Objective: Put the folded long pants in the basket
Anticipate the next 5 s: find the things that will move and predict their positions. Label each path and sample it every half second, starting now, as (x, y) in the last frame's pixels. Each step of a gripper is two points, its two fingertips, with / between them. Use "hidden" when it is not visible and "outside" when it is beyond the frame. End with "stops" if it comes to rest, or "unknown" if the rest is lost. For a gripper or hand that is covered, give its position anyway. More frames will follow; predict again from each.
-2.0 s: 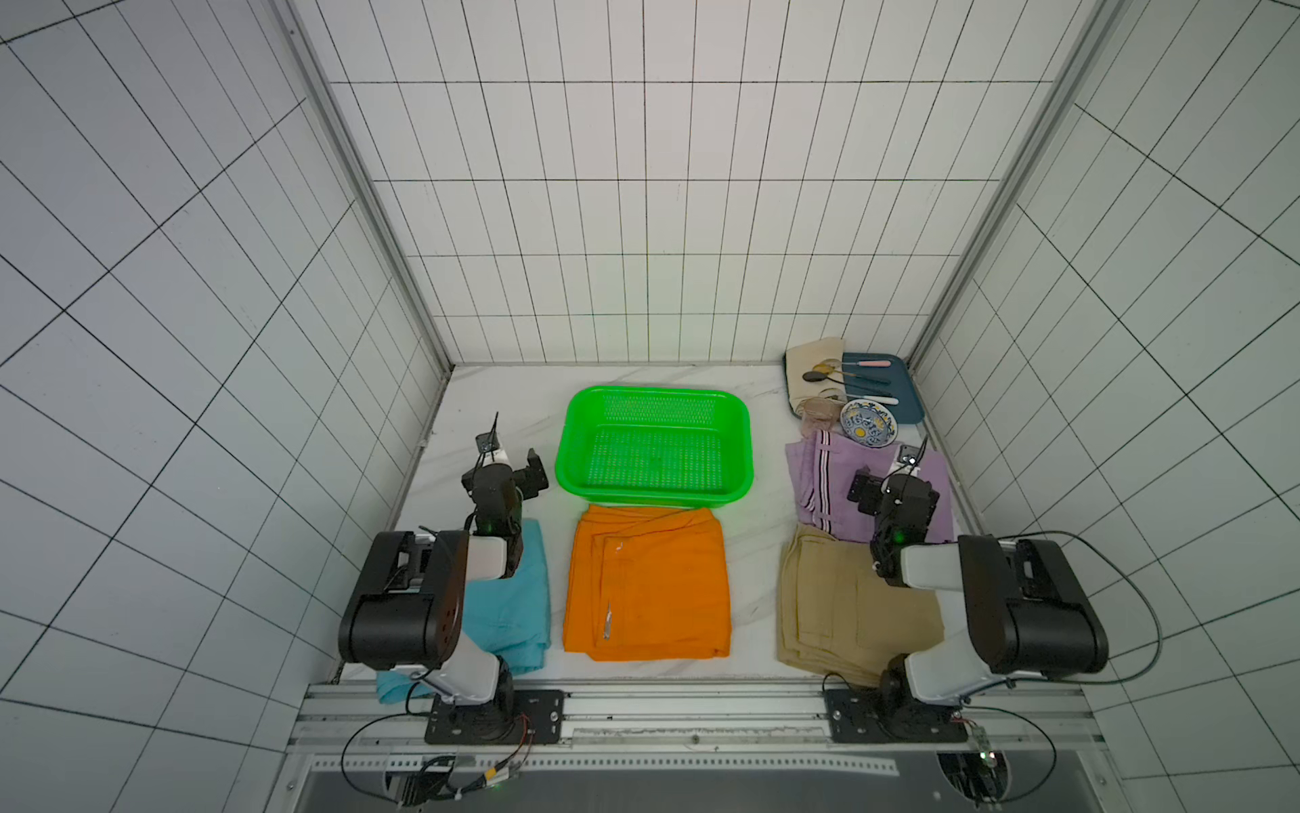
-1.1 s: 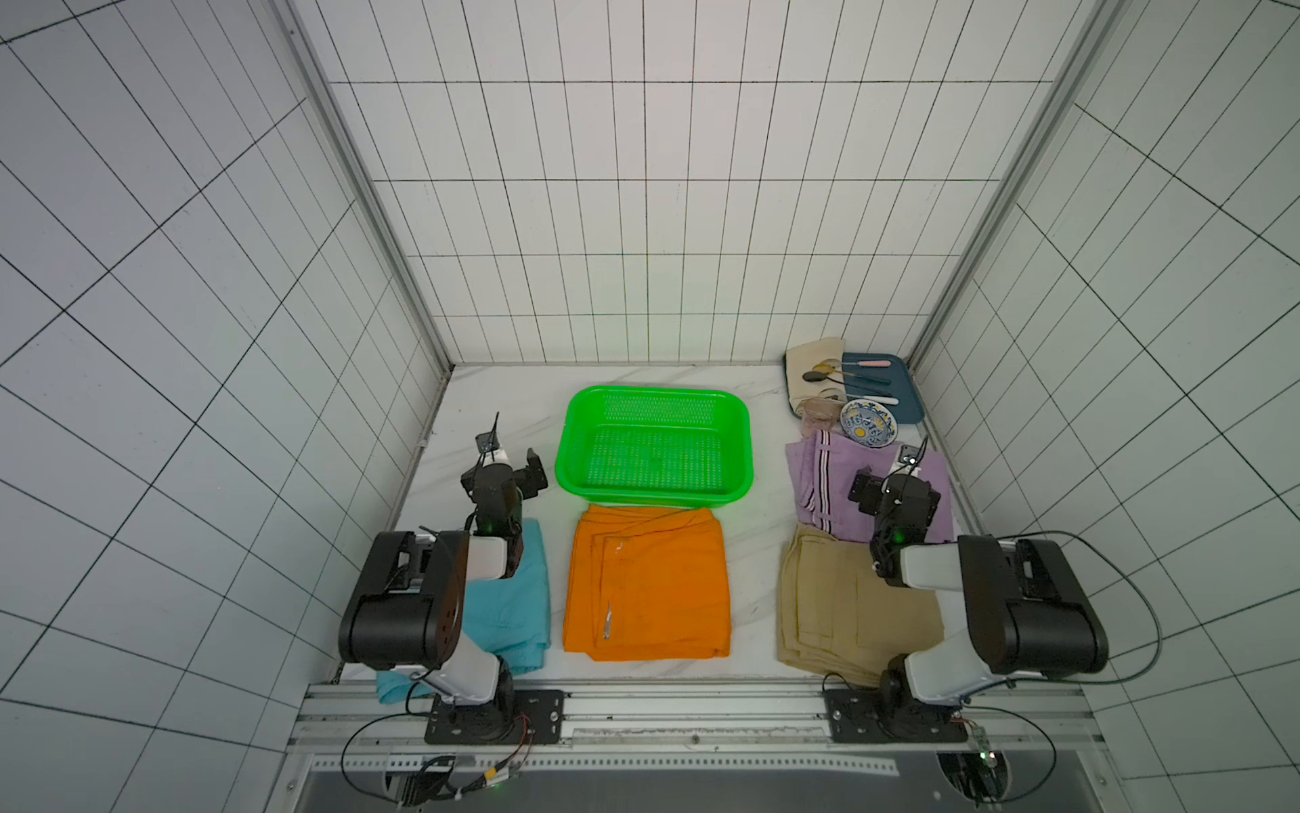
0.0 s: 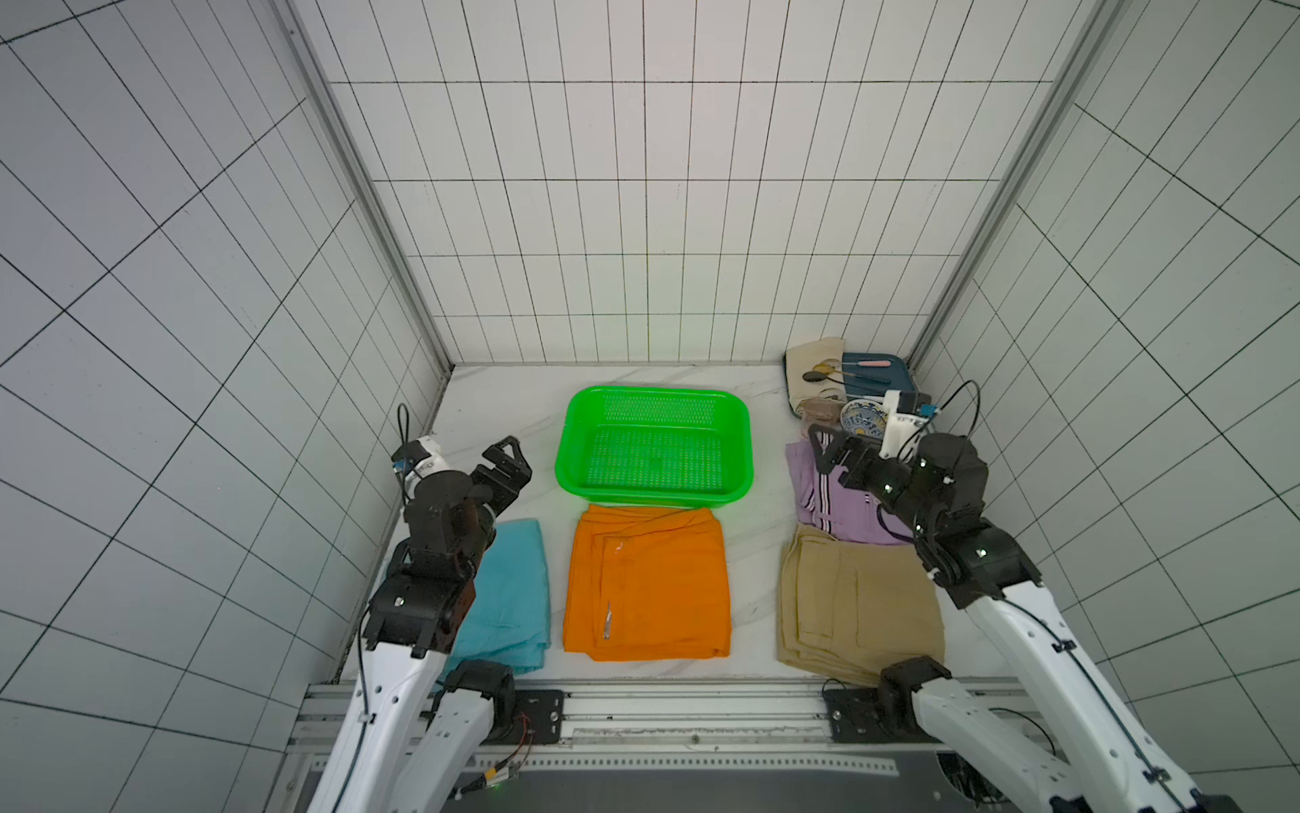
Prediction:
orange folded pants: (648, 583) (648, 583) (648, 583) (647, 583) (657, 583) (676, 581) (674, 583) (665, 580) (665, 536) (677, 451) (665, 430)
robot's left gripper: (476, 477)/(513, 440) (488, 496)/(529, 460) (492, 516)/(524, 473) (513, 510)/(543, 474) (567, 566)/(604, 540) (591, 582)/(625, 557) (612, 575)/(614, 573) (602, 559)/(606, 556) (590, 516)/(594, 513) (608, 437)/(612, 434) (608, 415)/(612, 412)
robot's right gripper: (809, 429)/(853, 439) (734, 548)/(767, 554) (706, 568)/(741, 572) (703, 572)/(707, 572) (734, 566)/(737, 567) (737, 570)/(741, 571) (735, 570)/(739, 571) (725, 575)/(728, 576) (740, 518)/(744, 519) (743, 436)/(747, 437) (723, 409)/(726, 410)

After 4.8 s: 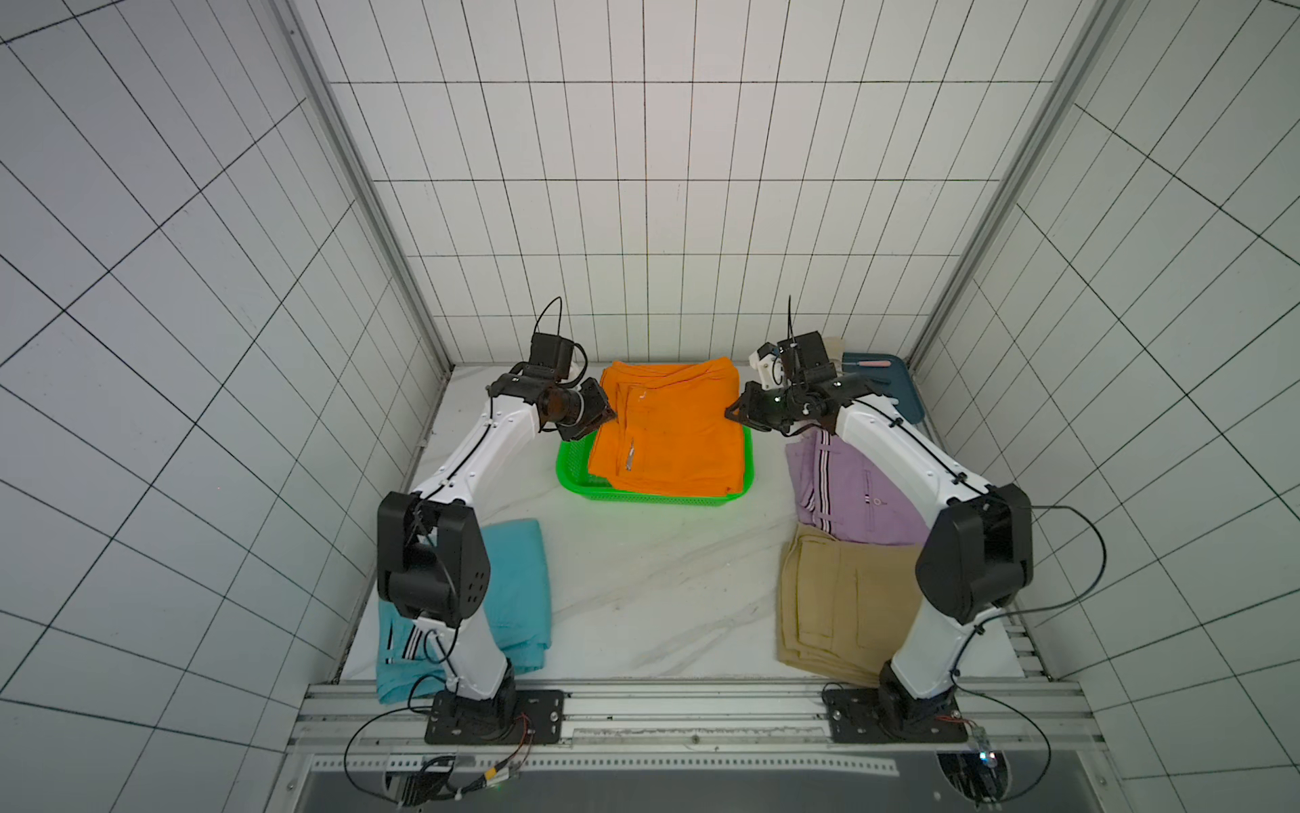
orange folded pants: (668, 429) (658, 431) (660, 434) (658, 441) (656, 467) (662, 451) (666, 440) stops
robot's left gripper: (608, 417)/(612, 413) (603, 421)/(607, 418) (605, 436)/(608, 433) (597, 428)/(602, 424) (597, 461)/(601, 458) (604, 450)/(608, 448) (605, 436)/(609, 434) (608, 432)/(612, 430) (587, 424)/(608, 412) (612, 438)/(613, 437) (589, 422)/(606, 411)
robot's right gripper: (729, 412)/(732, 413) (715, 419)/(718, 420) (715, 427)/(719, 428) (717, 433)/(720, 435) (714, 469)/(718, 470) (721, 452)/(725, 453) (725, 432)/(729, 432) (726, 435)/(730, 435) (735, 415)/(753, 417) (724, 423)/(732, 424) (710, 412)/(738, 410)

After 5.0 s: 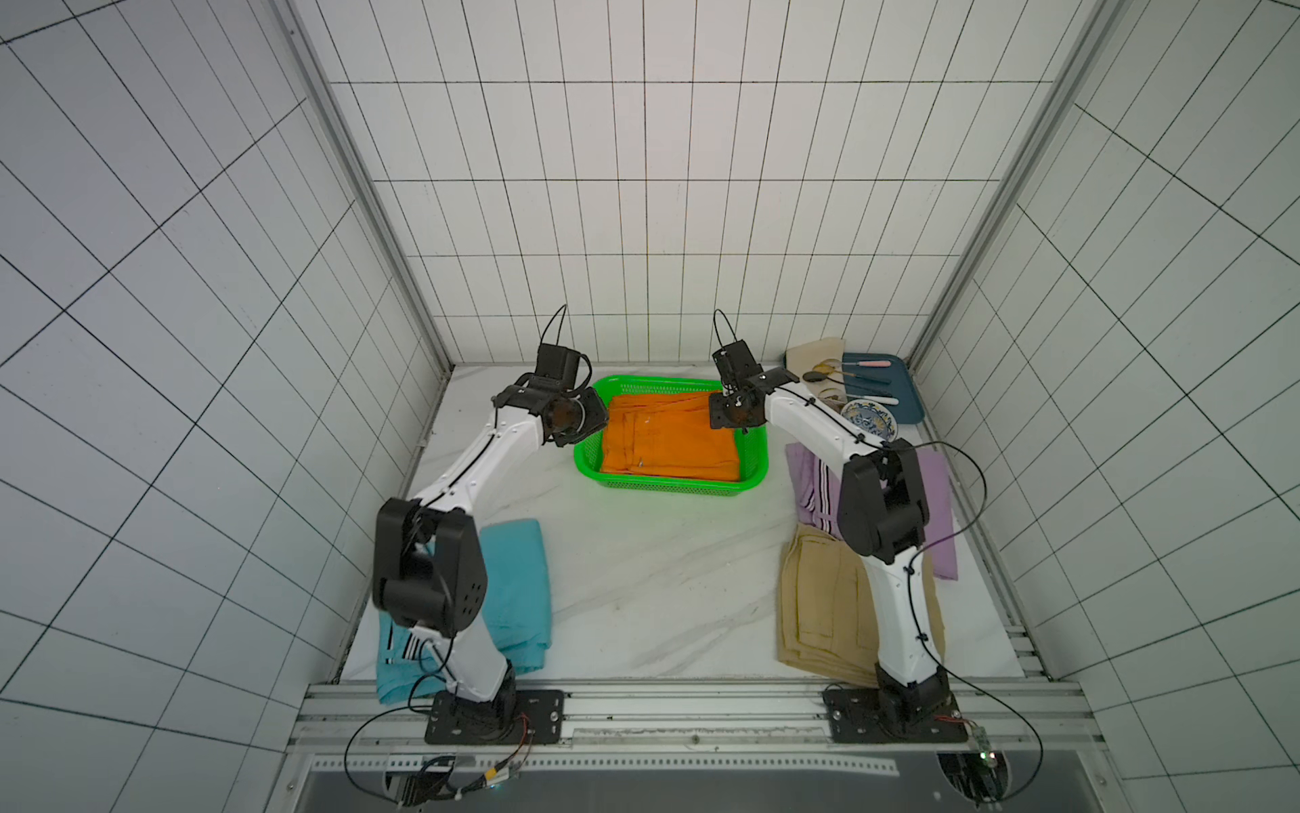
turquoise folded pants: (465, 608) (465, 608) (465, 608) (465, 608) (584, 604) (657, 595) (674, 592) (671, 593) (669, 541) (676, 458) (687, 429)
robot's left gripper: (594, 425)/(606, 418) (440, 455)/(486, 414) (411, 484)/(461, 440) (412, 487)/(462, 443) (474, 500)/(519, 465) (555, 574)/(588, 541) (599, 576)/(627, 555) (612, 570)/(614, 568) (602, 519)/(605, 517) (604, 413)/(607, 411) (627, 410)/(629, 407)
robot's right gripper: (713, 415)/(738, 414) (597, 530)/(633, 512) (544, 603)/(578, 588) (534, 588)/(536, 588) (642, 592)/(645, 592) (727, 596)/(730, 595) (739, 596)/(742, 596) (737, 598)/(740, 598) (740, 555)/(743, 554) (749, 434)/(753, 434) (752, 419)/(755, 420)

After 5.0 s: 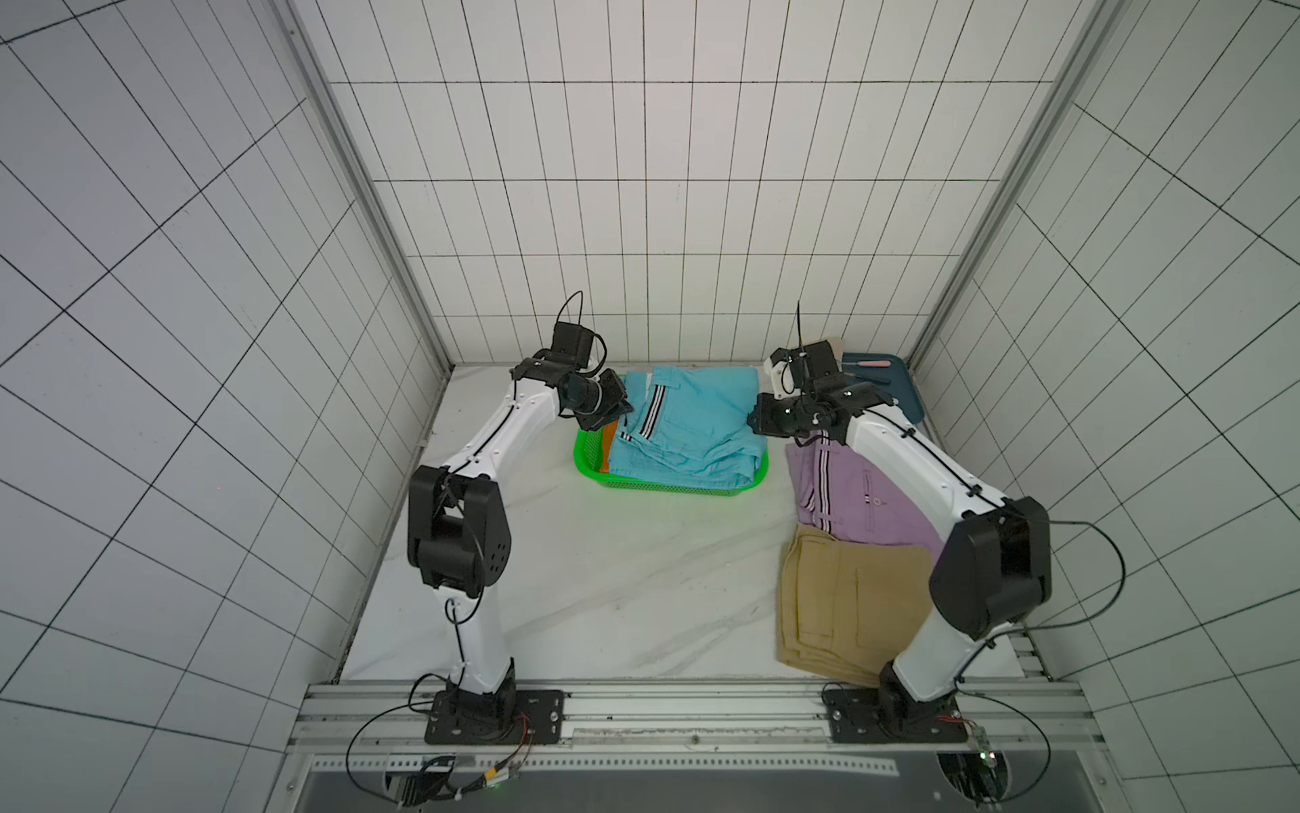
robot's left gripper: (627, 410)/(629, 407) (619, 415)/(622, 413) (617, 425)/(620, 422) (615, 438)/(617, 436) (592, 431)/(612, 417) (627, 464)/(628, 463) (625, 465)/(626, 465) (643, 408)/(644, 407) (630, 414)/(631, 413) (654, 484)/(696, 478) (702, 606)/(749, 608)
robot's right gripper: (752, 419)/(755, 420) (737, 423)/(740, 424) (732, 430)/(735, 431) (731, 445)/(734, 445) (736, 431)/(756, 433) (713, 472)/(721, 472) (710, 463)/(721, 464) (716, 406)/(725, 407) (722, 413)/(738, 411) (792, 400)/(837, 407) (838, 418)/(890, 432)

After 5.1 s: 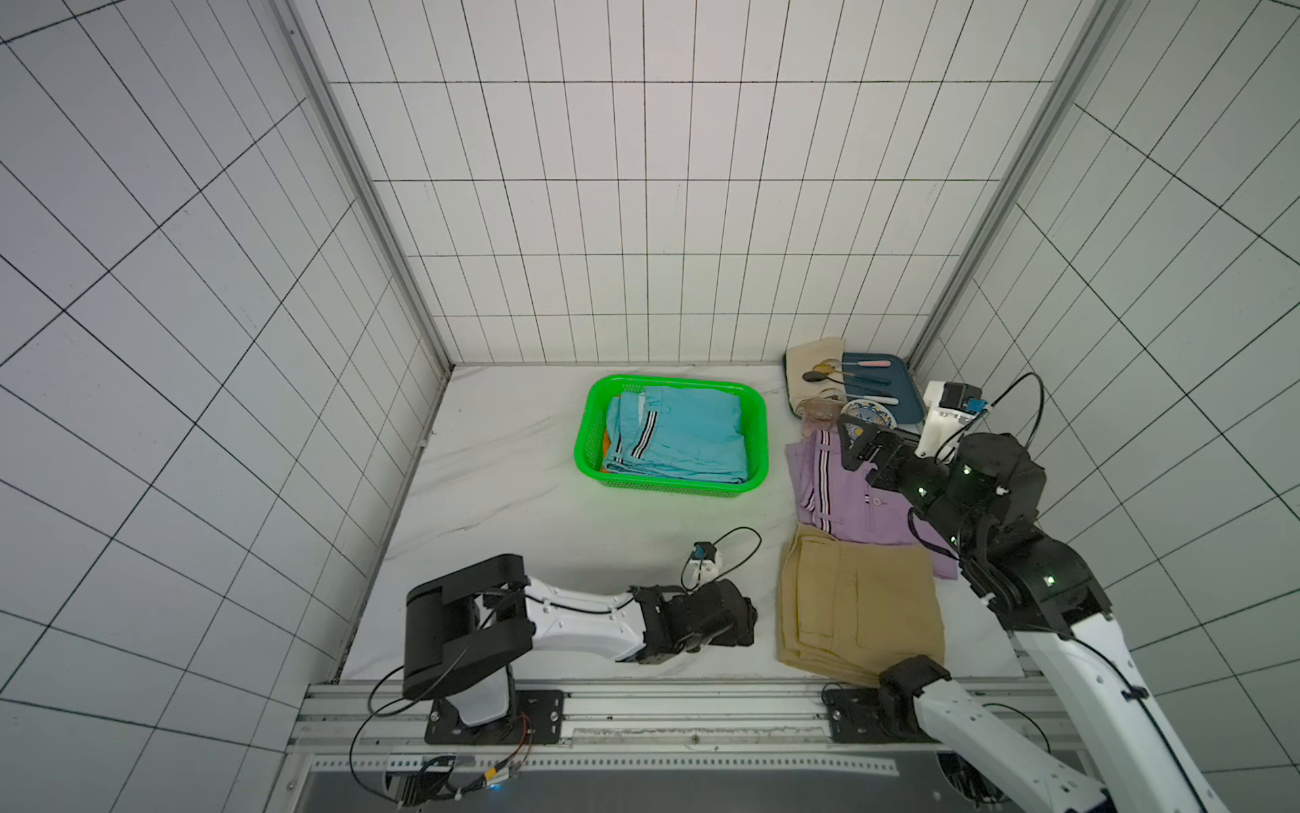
khaki folded pants: (857, 606) (857, 606) (833, 606) (705, 573) (676, 573) (675, 573) (665, 570) (655, 539) (683, 458) (687, 425) (684, 423)
robot's left gripper: (709, 612)/(755, 614) (776, 610)/(811, 610) (767, 605)/(770, 605) (645, 583)/(648, 582) (613, 590)/(617, 589) (614, 591)/(617, 590) (602, 591)/(606, 589) (594, 539)/(598, 538) (618, 457)/(623, 455) (626, 412)/(629, 410) (632, 420)/(635, 418)
robot's right gripper: (839, 417)/(891, 432) (835, 417)/(883, 435) (833, 419)/(880, 436) (807, 440)/(846, 459) (754, 512)/(779, 529) (710, 554)/(731, 563) (705, 559)/(708, 559) (693, 528)/(698, 527) (726, 444)/(731, 443) (733, 404)/(738, 405) (725, 409)/(729, 410)

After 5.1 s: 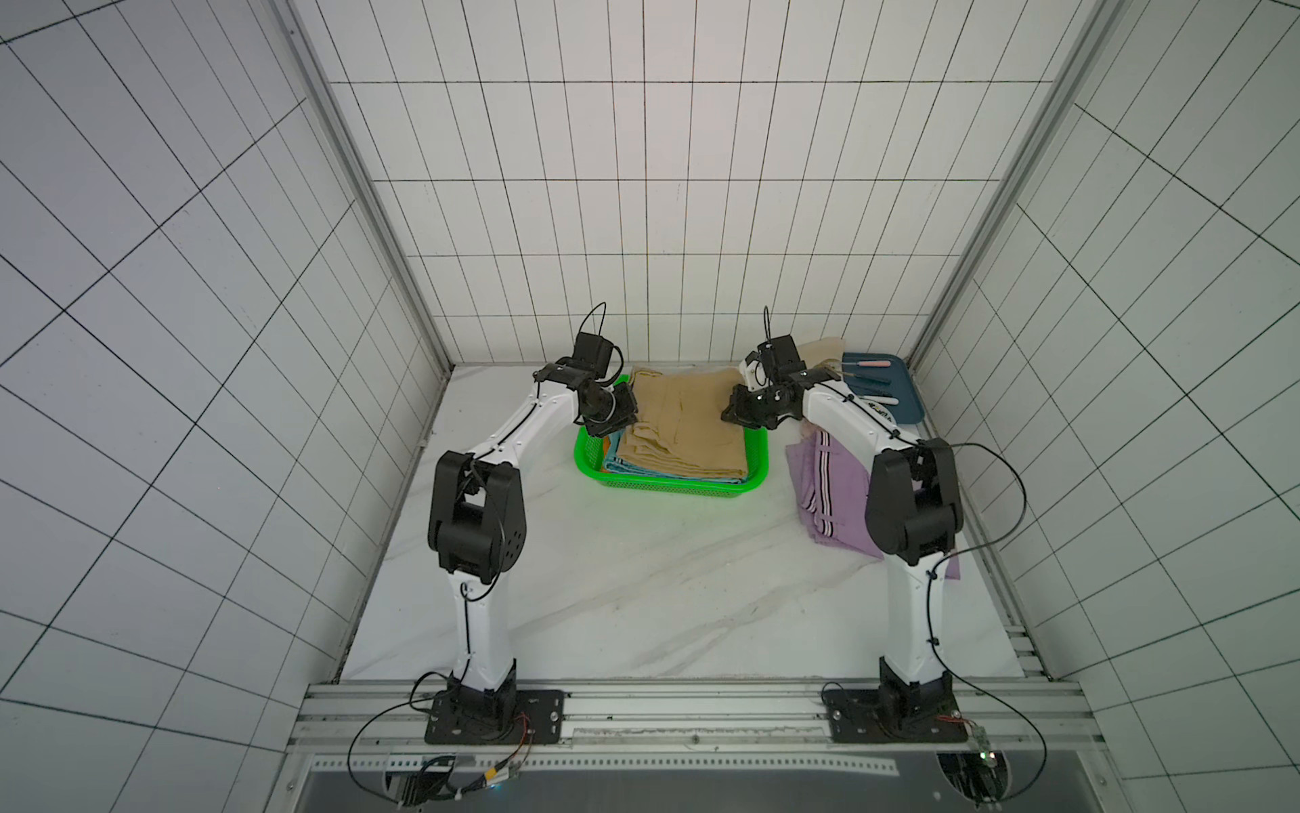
robot's left gripper: (631, 421)/(634, 419) (626, 429)/(630, 428) (626, 444)/(629, 442) (605, 438)/(607, 437) (640, 450)/(641, 450) (638, 444)/(639, 443) (647, 407)/(648, 407) (638, 417)/(639, 416) (679, 521)/(726, 510) (746, 577)/(794, 573) (796, 539)/(836, 529)
robot's right gripper: (725, 415)/(729, 417) (726, 410)/(730, 412) (724, 439)/(728, 441) (741, 418)/(755, 421) (716, 455)/(720, 455) (725, 442)/(732, 444) (723, 406)/(728, 407) (725, 406)/(736, 407) (802, 406)/(845, 414) (843, 435)/(896, 446) (845, 439)/(900, 452)

